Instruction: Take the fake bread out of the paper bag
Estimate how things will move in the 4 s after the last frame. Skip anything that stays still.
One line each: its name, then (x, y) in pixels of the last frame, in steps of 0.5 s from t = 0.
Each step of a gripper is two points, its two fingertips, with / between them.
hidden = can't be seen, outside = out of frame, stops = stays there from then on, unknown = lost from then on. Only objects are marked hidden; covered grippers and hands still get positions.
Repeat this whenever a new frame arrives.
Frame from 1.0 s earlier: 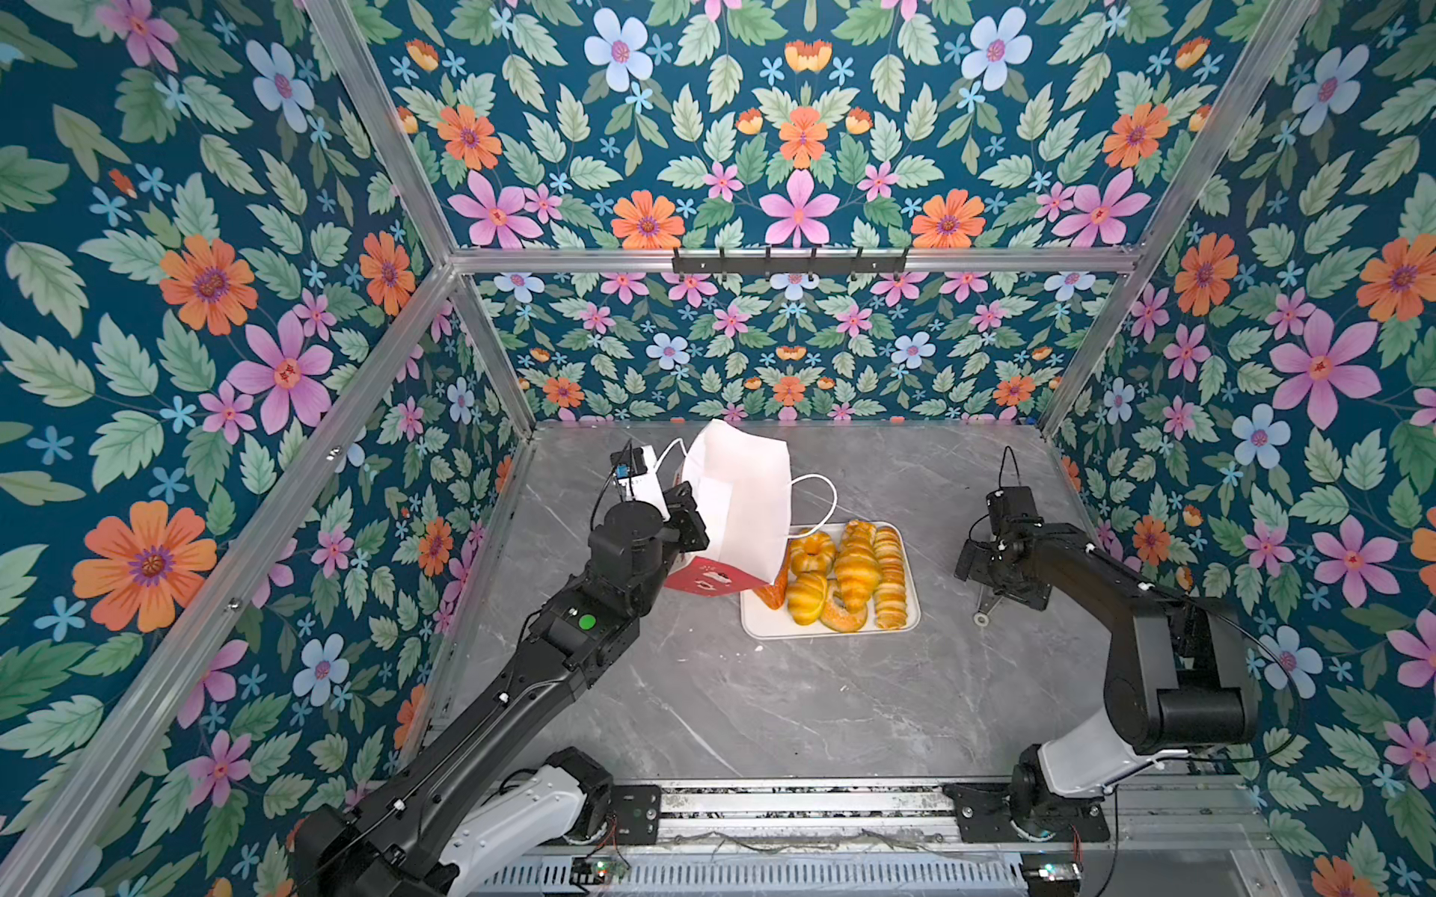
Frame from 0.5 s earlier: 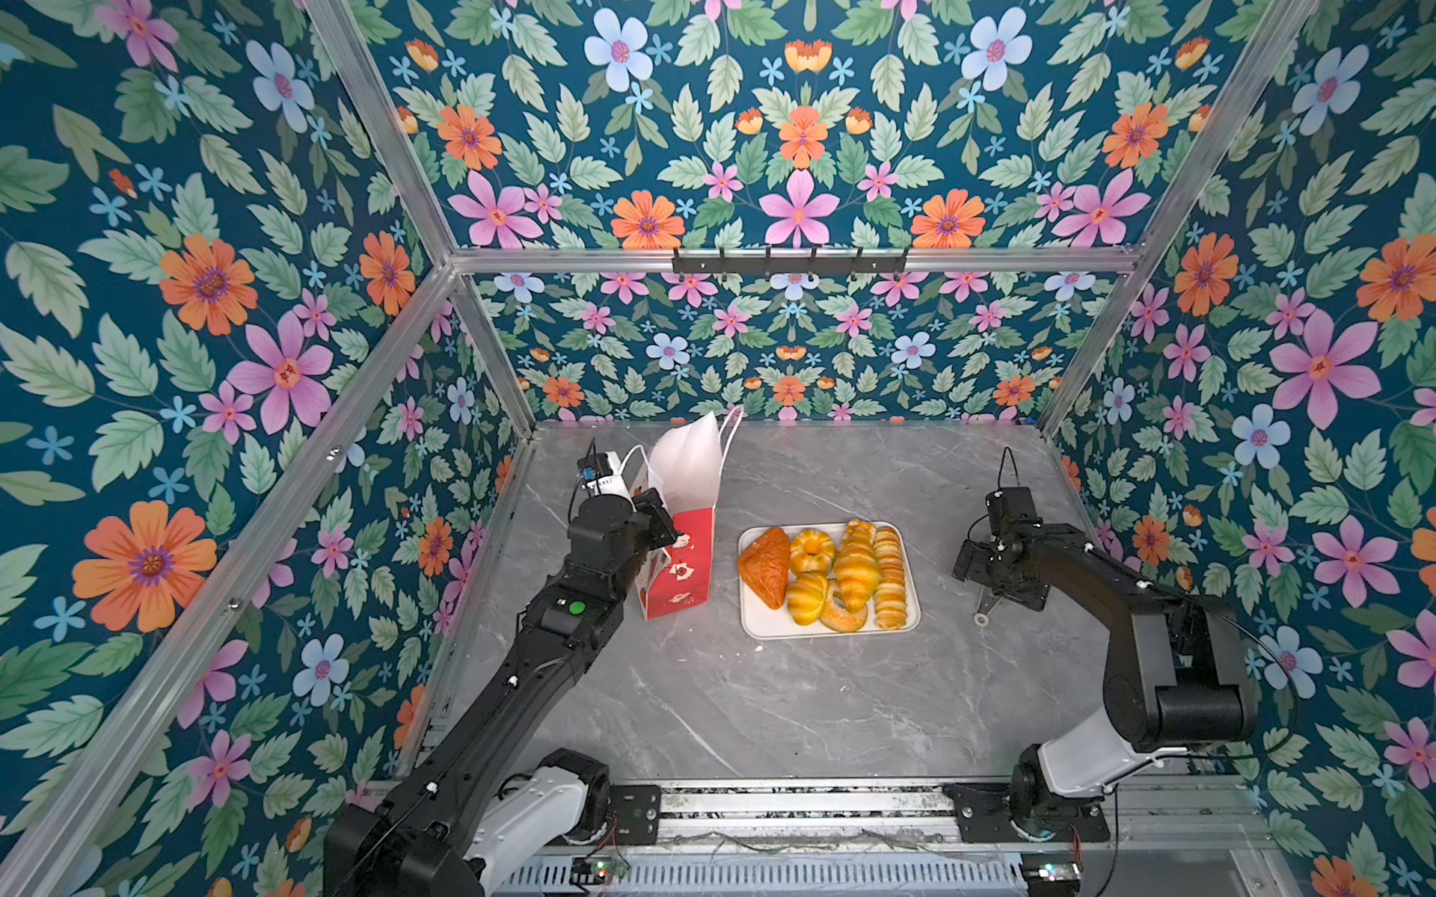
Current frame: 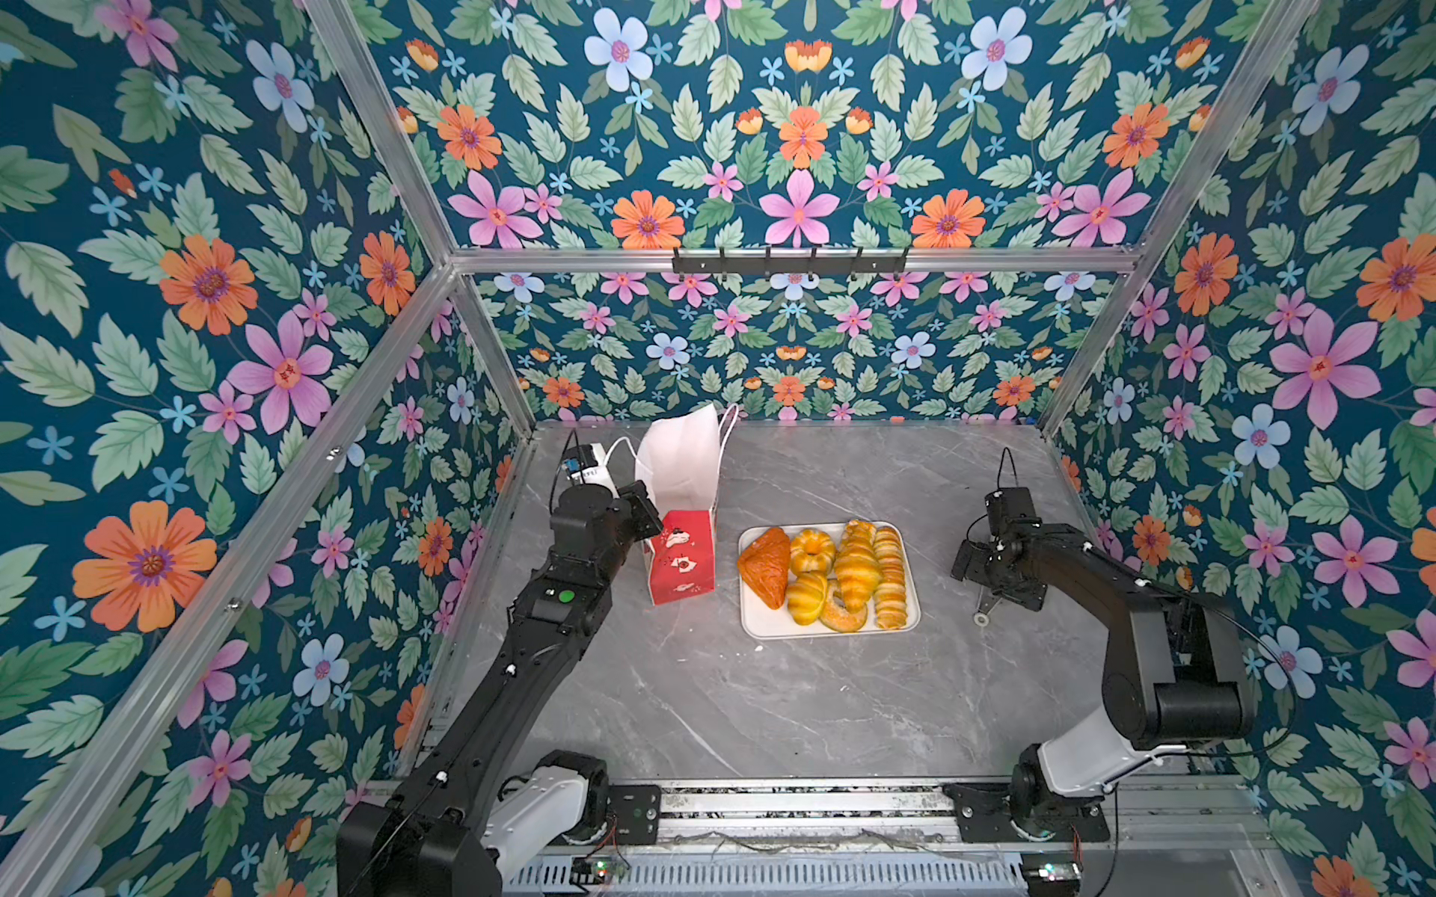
robot's left gripper: (643, 485)/(643, 485) (619, 482)/(646, 471) (590, 469)/(633, 453) (516, 548)/(570, 522) (545, 573)/(597, 555) (557, 550)/(608, 538) stops
robot's right gripper: (963, 575)/(1017, 596) (961, 574)/(1015, 596) (962, 574)/(1015, 596) (968, 563)/(1021, 589) (971, 549)/(1022, 577) (963, 548)/(1016, 570) (971, 539)/(1027, 553) stops

